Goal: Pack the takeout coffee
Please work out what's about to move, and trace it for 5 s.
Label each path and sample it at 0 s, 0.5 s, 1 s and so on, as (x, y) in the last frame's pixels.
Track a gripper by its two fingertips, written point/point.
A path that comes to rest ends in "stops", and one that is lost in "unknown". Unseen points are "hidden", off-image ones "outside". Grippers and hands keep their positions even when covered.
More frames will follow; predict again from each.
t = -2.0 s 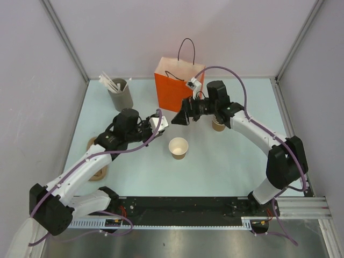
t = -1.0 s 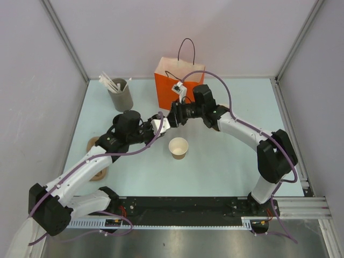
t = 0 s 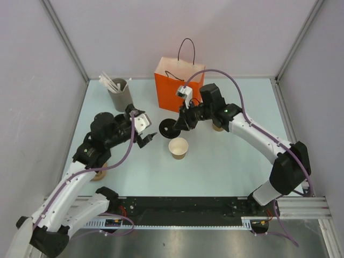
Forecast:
black cup lid: (169, 128) (177, 129) (174, 140) (180, 131) (189, 120) (182, 129) (180, 136) (179, 136) (178, 133) (176, 127) (175, 125)
robot's left gripper: (146, 113)/(157, 132) (154, 119)/(160, 137) (164, 125)/(165, 145) (160, 116)/(166, 129) (164, 112)/(168, 121) (172, 118)/(174, 138) (179, 126)/(180, 139) (180, 130)/(180, 134) (176, 123)/(177, 126) (176, 122)/(176, 123) (176, 121)/(177, 122)
robot's right gripper: (173, 127)/(175, 125) (180, 129)/(182, 125) (176, 140)/(177, 136) (185, 121)/(187, 117) (192, 113)/(194, 109) (185, 129)/(186, 125) (182, 138)/(183, 134) (183, 138)/(184, 130) (192, 138)/(197, 116) (192, 147)/(191, 129) (187, 142)/(185, 127)

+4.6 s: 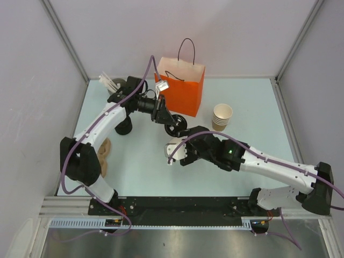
black cup lid: (176, 125) (174, 125) (173, 125) (176, 127) (177, 128) (177, 131) (179, 130) (187, 125) (191, 125) (188, 131) (185, 135)
robot's left gripper: (176, 122)/(176, 124) (176, 121)/(177, 122) (176, 121)/(177, 122) (179, 124)/(180, 125) (180, 125)/(181, 126) (180, 124)/(182, 129) (167, 103)/(170, 112) (164, 117)/(162, 134) (172, 127)/(164, 147) (186, 136)/(175, 154) (186, 135)/(178, 148)
robot's right gripper: (189, 147)/(187, 130) (186, 141)/(184, 126) (185, 147)/(183, 131) (178, 152)/(175, 137) (178, 141)/(177, 135) (177, 140)/(176, 138) (178, 146)/(178, 144) (191, 131)/(191, 130) (197, 134)/(197, 133) (194, 138)/(193, 137) (191, 141)/(190, 140)

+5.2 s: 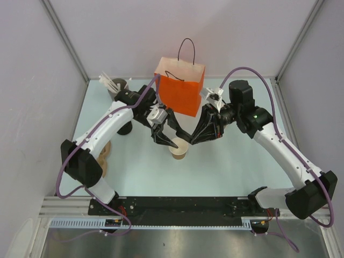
black cup lid: (184, 135) (184, 137) (184, 138) (184, 139) (184, 135) (181, 134) (182, 135) (182, 136) (185, 134) (184, 124) (182, 117)
robot's left gripper: (186, 136)/(179, 147) (188, 138)/(180, 151) (186, 142)/(183, 147) (185, 144)/(182, 149) (186, 141)/(184, 145) (186, 138)/(185, 142) (185, 140)/(184, 144) (184, 140)/(183, 145) (184, 131)/(181, 149) (180, 120)/(180, 139) (181, 120)/(180, 138)
robot's right gripper: (191, 141)/(190, 140) (190, 141)/(189, 140) (190, 141)/(189, 140) (194, 136)/(190, 127) (187, 143)/(187, 125) (181, 140)/(182, 126) (190, 142)/(190, 132) (188, 140)/(187, 136) (193, 138)/(193, 134) (193, 128)/(193, 124) (186, 123)/(186, 120)

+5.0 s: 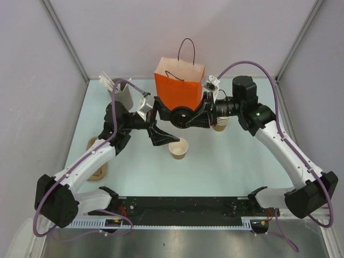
robot's left gripper: (181, 120)/(180, 138) (181, 122)/(180, 134) (180, 126)/(180, 130) (180, 128)/(180, 132) (179, 120)/(180, 123) (180, 123)/(181, 126) (182, 125)/(183, 128) (182, 126)/(183, 128) (182, 126)/(183, 129) (182, 126)/(183, 129) (182, 123)/(185, 134)
robot's right gripper: (186, 123)/(186, 120) (185, 124)/(185, 121) (185, 125)/(184, 122) (189, 124)/(192, 110) (190, 123)/(197, 107) (189, 115)/(193, 106) (184, 117)/(187, 110) (185, 116)/(187, 111) (186, 116)/(188, 110) (186, 114)/(187, 113) (187, 115)/(187, 114)

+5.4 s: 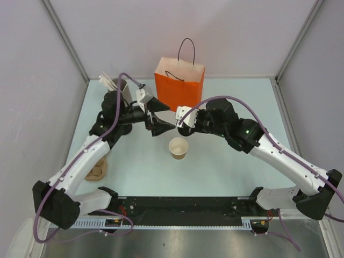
black cup lid: (185, 126) (185, 137) (183, 141) (181, 144) (180, 145) stops
robot's left gripper: (170, 109)/(175, 125) (152, 103)/(161, 122) (136, 108)/(147, 124) (135, 110)/(145, 127) (123, 106)/(137, 119) (119, 105)/(133, 117) (119, 105)/(133, 117) (120, 105)/(134, 118) (120, 105)/(134, 118) (124, 108)/(136, 121) (144, 115)/(152, 130)
robot's right gripper: (191, 118)/(192, 117) (188, 129)/(188, 129) (185, 132)/(185, 131) (181, 137)/(181, 136) (182, 139)/(183, 138) (181, 138)/(181, 137) (180, 139)/(180, 138) (179, 140)/(180, 137) (177, 141)/(178, 132) (183, 140)/(186, 121) (199, 135)/(208, 119)

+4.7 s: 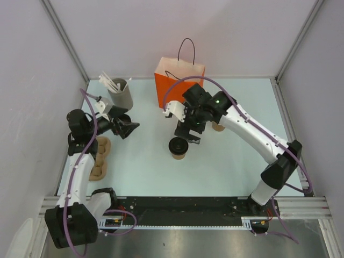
robot's left gripper: (129, 110)/(139, 123) (154, 120)/(160, 134) (165, 129)/(170, 141) (165, 129)/(170, 141) (165, 129)/(171, 141) (167, 130)/(172, 143) (168, 131)/(173, 144) (168, 131)/(173, 144) (169, 132)/(174, 145) (168, 137)/(173, 149) (168, 138)/(172, 150)
robot's right gripper: (190, 141)/(194, 122) (202, 131)/(211, 119) (198, 139)/(203, 127) (185, 141)/(191, 133) (179, 144)/(186, 139) (179, 144)/(186, 140) (178, 146)/(183, 143) stops

